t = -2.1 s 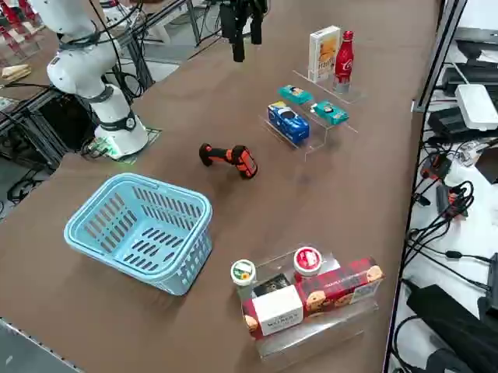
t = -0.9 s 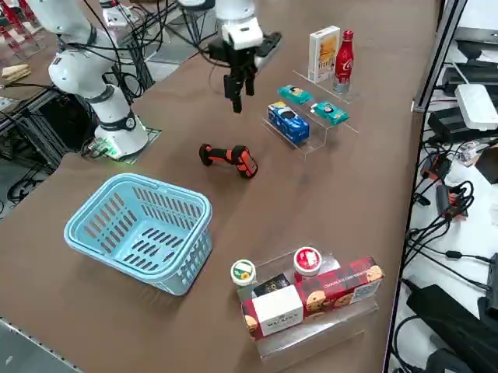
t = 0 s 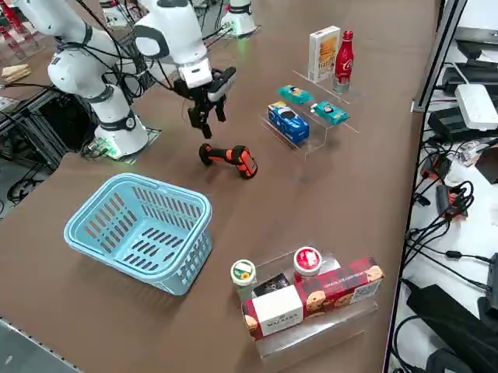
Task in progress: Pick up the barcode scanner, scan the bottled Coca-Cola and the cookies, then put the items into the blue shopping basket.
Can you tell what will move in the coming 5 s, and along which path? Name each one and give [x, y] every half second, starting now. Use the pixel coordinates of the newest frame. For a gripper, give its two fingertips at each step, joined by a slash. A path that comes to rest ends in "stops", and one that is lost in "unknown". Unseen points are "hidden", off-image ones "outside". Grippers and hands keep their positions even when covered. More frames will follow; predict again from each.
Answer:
orange and black barcode scanner: [230, 159] [230, 159] [230, 159] [230, 160] [230, 160] [233, 160] [246, 127] [258, 95] [270, 79] [281, 79] [292, 80]
gripper: [208, 138]/[223, 122] [210, 154]/[225, 138] [216, 164]/[230, 147] [219, 168]/[232, 152] [225, 165]/[231, 158] [228, 165]/[234, 157] [234, 142]/[240, 134] [250, 87]/[256, 76] [266, 87]/[270, 73] [274, 84]/[276, 70] [286, 86]/[288, 73]

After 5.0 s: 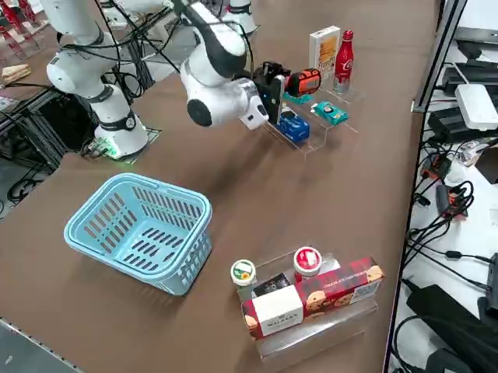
orange and black barcode scanner: [292, 80] [294, 81] [295, 82] [297, 83] [299, 84] [298, 84] [290, 83] [282, 82] [276, 81] stops
gripper: [286, 86]/[288, 73] [289, 93]/[291, 80] [292, 88]/[294, 76] [293, 86]/[295, 74] [296, 90]/[297, 78] [297, 89]/[299, 77] [294, 88]/[294, 76] [281, 86]/[281, 74] [273, 86]/[273, 74] stops

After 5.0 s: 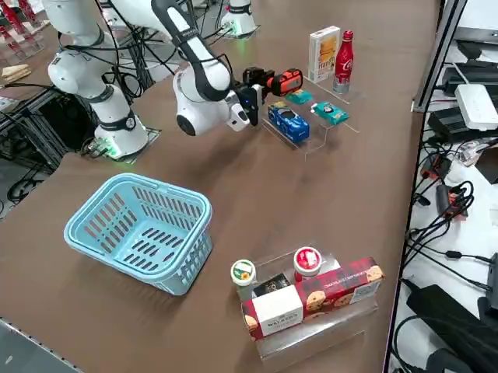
orange and black barcode scanner: [275, 81] [275, 78] [273, 76] [266, 76] [259, 77] [249, 94] [239, 117] [230, 137] [224, 151] [221, 159] [221, 162]
gripper: [273, 85]/[273, 73] [274, 82]/[275, 70] [270, 81]/[271, 68] [262, 79]/[264, 66] [255, 82]/[258, 68] [245, 93]/[248, 80] [234, 118]/[238, 108] [225, 145]/[231, 136] [218, 160]/[224, 151] [214, 167]/[220, 159] [212, 170]/[219, 161]

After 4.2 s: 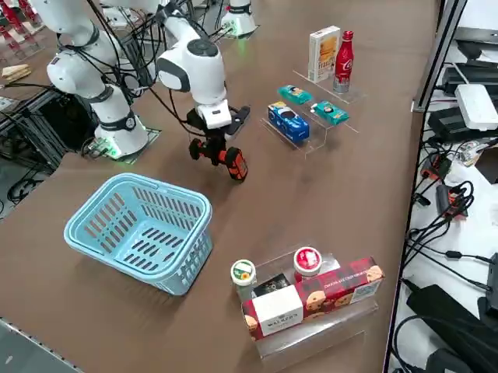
gripper: [217, 164]/[223, 156] [213, 169]/[219, 161] [211, 172]/[221, 159] [225, 160]/[238, 141] [262, 91]/[271, 74] [301, 47]/[302, 33] [321, 27]/[318, 15] [337, 32]/[332, 20] [345, 38]/[340, 25] [350, 42]/[344, 29] [356, 44]/[351, 32]

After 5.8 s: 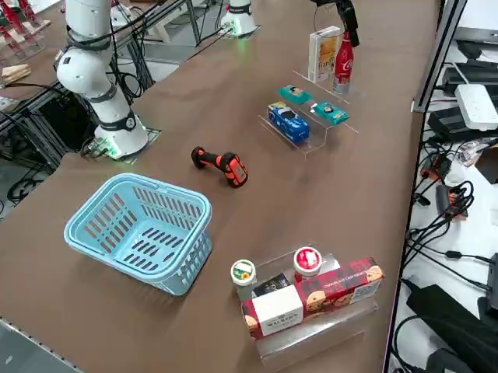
red Coca-Cola bottle: [344, 63] [344, 63] [344, 63] [337, 62] [294, 84] [241, 113] [187, 142] [168, 176] [161, 212] [154, 247] [154, 247]
gripper: [356, 44]/[351, 34] [355, 45]/[353, 40] [355, 44]/[353, 40] [350, 45]/[348, 40] [337, 39]/[334, 34] [299, 50]/[295, 44] [207, 110]/[205, 101] [150, 171]/[149, 161] [149, 218]/[148, 207] [152, 239]/[150, 228] [155, 241]/[150, 214]

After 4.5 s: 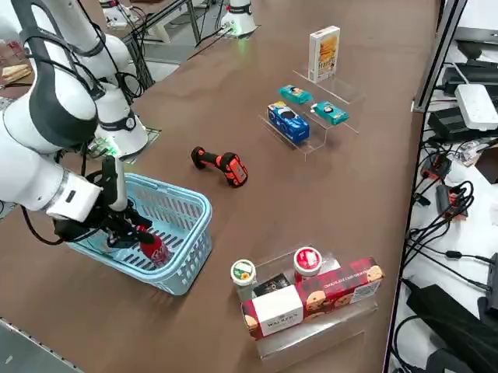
gripper: [152, 239]/[150, 228] [155, 241]/[150, 214] [164, 213]/[155, 185] [159, 163]/[149, 135] [235, 72]/[217, 52] [284, 28]/[269, 12] [316, 21]/[305, 7] [339, 16]/[329, 3] [345, 22]/[333, 11] [339, 31]/[327, 20] [332, 37]/[321, 25]

